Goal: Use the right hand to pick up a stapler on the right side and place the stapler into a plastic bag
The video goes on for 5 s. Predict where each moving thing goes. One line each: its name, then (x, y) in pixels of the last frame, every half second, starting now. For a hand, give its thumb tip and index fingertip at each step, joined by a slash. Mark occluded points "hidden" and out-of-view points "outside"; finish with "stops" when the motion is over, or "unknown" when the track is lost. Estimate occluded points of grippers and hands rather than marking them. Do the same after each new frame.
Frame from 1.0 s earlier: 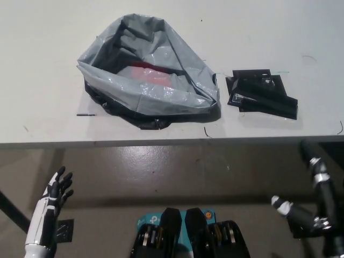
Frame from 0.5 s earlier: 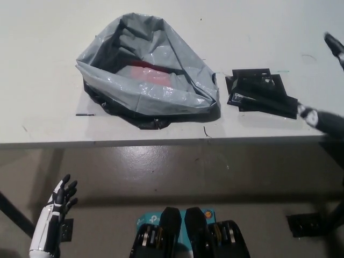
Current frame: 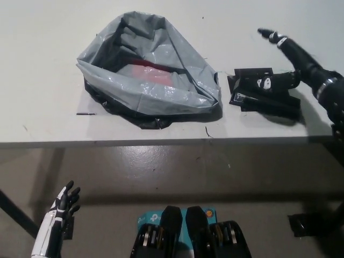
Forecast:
black stapler: (264, 99) (264, 99) (265, 98) (267, 94) (269, 91) (267, 76) (232, 22) (167, 23) (135, 53) (153, 60) (159, 73)
left hand: (65, 195)/(72, 182) (72, 196)/(80, 180) (75, 193)/(82, 176) (77, 190)/(85, 172) (78, 189)/(86, 171) (82, 189)/(88, 171) (84, 190)/(91, 172) (90, 190)/(97, 173) (94, 191)/(100, 173) (99, 191)/(103, 173) (111, 190)/(113, 167)
right hand: (256, 83)/(259, 31) (253, 104)/(256, 67) (254, 99)/(259, 73) (253, 94)/(265, 73) (263, 83)/(277, 74) (269, 69)/(273, 58) (242, 19)/(239, 10) (168, 14)/(161, 3) (125, 46)/(133, 23) (136, 63)/(141, 40) (147, 42)/(145, 0)

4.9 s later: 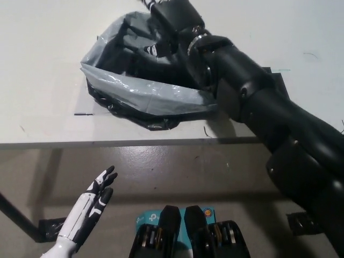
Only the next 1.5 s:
black stapler: (159, 72) (161, 78) stops
left hand: (110, 189)/(113, 167) (116, 192)/(116, 169) (113, 187)/(115, 166) (111, 177)/(112, 157)
right hand: (145, 49)/(139, 0) (155, 10)/(169, 0) outside (233, 46)/(266, 0)

